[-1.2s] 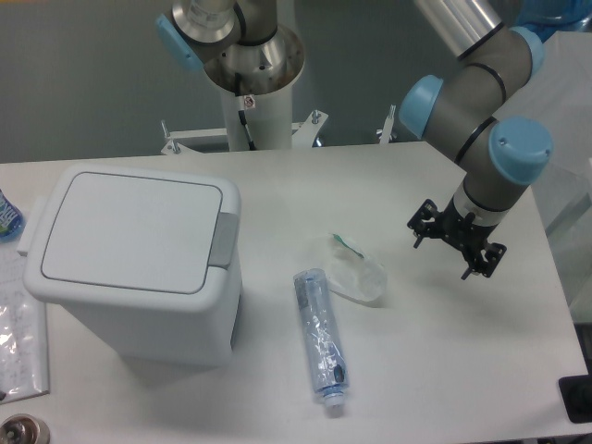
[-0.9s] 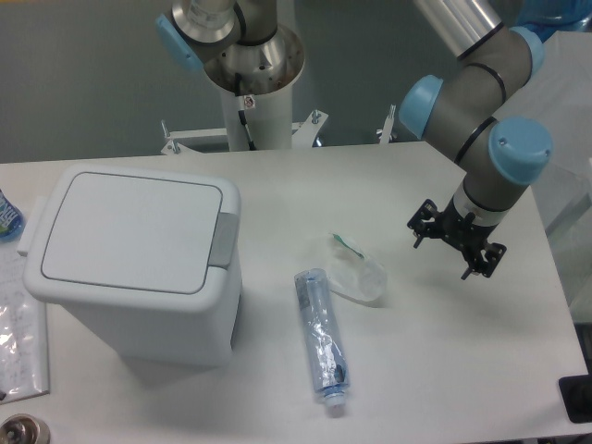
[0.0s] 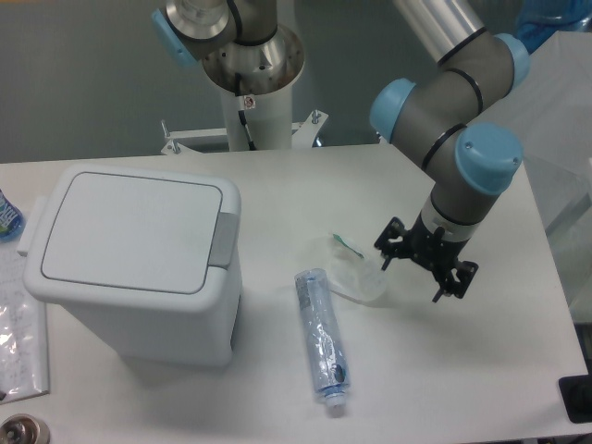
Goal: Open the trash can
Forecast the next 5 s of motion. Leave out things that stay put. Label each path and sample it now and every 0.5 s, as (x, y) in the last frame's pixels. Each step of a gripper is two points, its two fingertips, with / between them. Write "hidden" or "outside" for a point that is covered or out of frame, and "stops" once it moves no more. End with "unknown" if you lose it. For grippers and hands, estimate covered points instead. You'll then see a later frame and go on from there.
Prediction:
white trash can lid: (131, 231) (131, 231) (131, 231) (131, 231) (131, 231) (131, 231) (92, 199) (57, 188) (43, 188) stops
gripper: (436, 296)/(389, 267) (421, 313)/(365, 291) (377, 304)/(318, 282) (315, 272)/(252, 243) (287, 269)/(224, 238) (290, 273)/(229, 243) (290, 277)/(230, 247) (297, 275)/(236, 244) (372, 267)/(310, 240) (460, 247)/(404, 223) (518, 250)/(467, 222)

